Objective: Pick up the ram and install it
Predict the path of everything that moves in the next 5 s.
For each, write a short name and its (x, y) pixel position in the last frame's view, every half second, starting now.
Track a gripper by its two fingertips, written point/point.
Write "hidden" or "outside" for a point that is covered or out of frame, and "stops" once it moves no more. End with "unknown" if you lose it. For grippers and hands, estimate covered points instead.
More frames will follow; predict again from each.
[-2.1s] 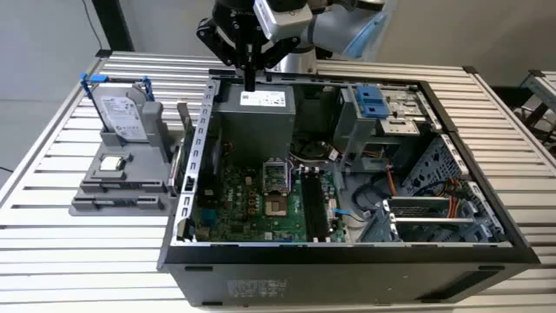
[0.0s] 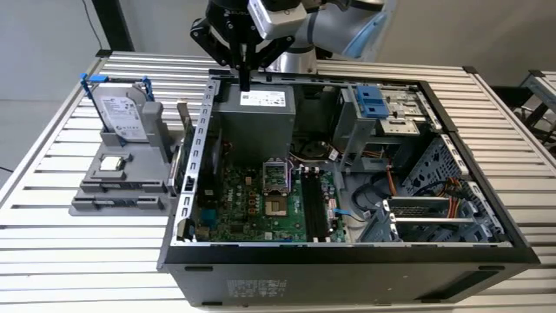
gripper: (246, 87)/(246, 87) (236, 87)/(236, 87) (228, 87)/(228, 87) (217, 86)/(217, 86) (203, 86)/(203, 86) (188, 86)/(188, 86) (175, 85)/(175, 85) (162, 85)/(162, 85) (147, 84)/(147, 84) (132, 84)/(132, 84) (121, 84)/(121, 84)

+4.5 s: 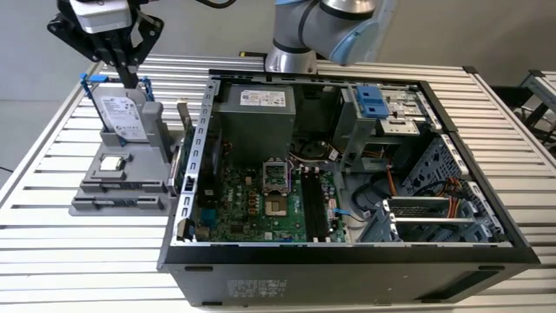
gripper: (132, 84)/(132, 84) (121, 84)/(121, 84) (109, 83)/(109, 83) (97, 83)/(97, 83) (87, 83)/(87, 83) (82, 83)/(82, 83) (81, 84)/(81, 84) (78, 89)/(78, 89) (76, 94)/(76, 94) (73, 99)/(73, 99) (69, 105)/(69, 105)

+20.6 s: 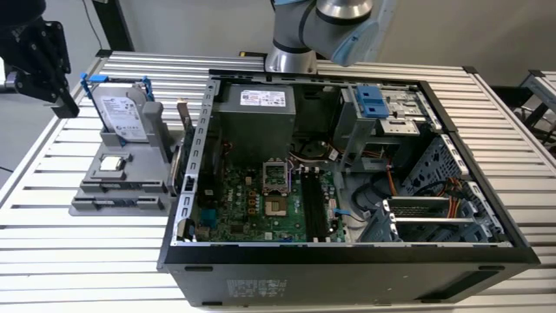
gripper: (71, 114)/(71, 114) (71, 114)/(71, 114) (71, 114)/(71, 114) (71, 114)/(71, 114) (71, 114)/(71, 114) (74, 118)/(74, 118) (75, 121)/(75, 121) (76, 124)/(76, 124) (78, 127)/(78, 127) (81, 132)/(81, 132) (84, 136)/(84, 136)

